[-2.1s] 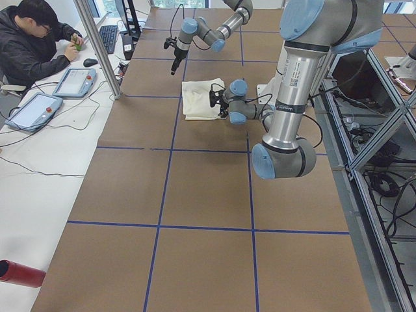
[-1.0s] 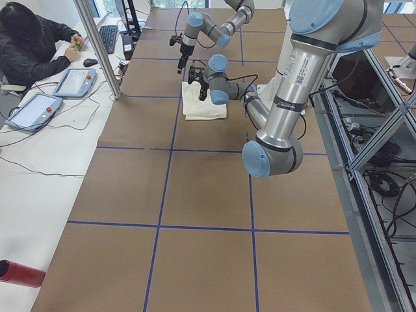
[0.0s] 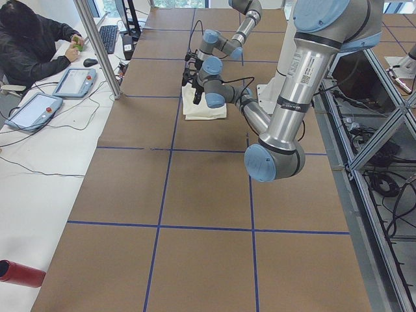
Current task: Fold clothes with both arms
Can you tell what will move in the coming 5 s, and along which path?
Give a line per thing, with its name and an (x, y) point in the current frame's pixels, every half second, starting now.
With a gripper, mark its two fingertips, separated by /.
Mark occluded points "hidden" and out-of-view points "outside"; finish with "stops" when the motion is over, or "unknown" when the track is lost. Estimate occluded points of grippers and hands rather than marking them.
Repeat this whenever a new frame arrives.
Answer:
robot's left gripper: (195, 102)/(198, 87) (195, 102)/(198, 87) (195, 102)/(198, 87) (195, 101)/(198, 86) (195, 101)/(198, 86) (196, 102)/(198, 87) (196, 101)/(199, 87) (193, 105)/(201, 94) (182, 137)/(193, 124) (187, 189)/(196, 170) (196, 218)/(206, 196)
robot's right gripper: (193, 89)/(195, 85) (193, 88)/(195, 85) (194, 88)/(194, 87) (192, 86)/(192, 85) (187, 80)/(187, 80) (180, 74)/(182, 71) (173, 50)/(174, 43) (179, 17)/(177, 10) (201, 9)/(198, 3) (217, 5)/outside (221, 4)/outside

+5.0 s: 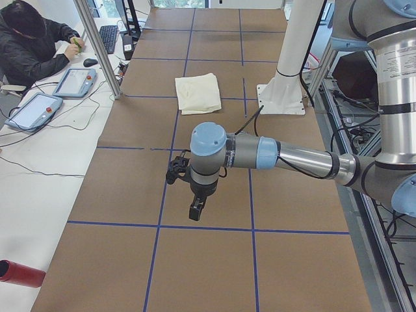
robot's left gripper: (196, 218)/(206, 196) (200, 222)/(209, 199) (206, 224)/(212, 200) (210, 226)/(213, 202) (210, 226)/(213, 202) (204, 222)/(209, 199) stops

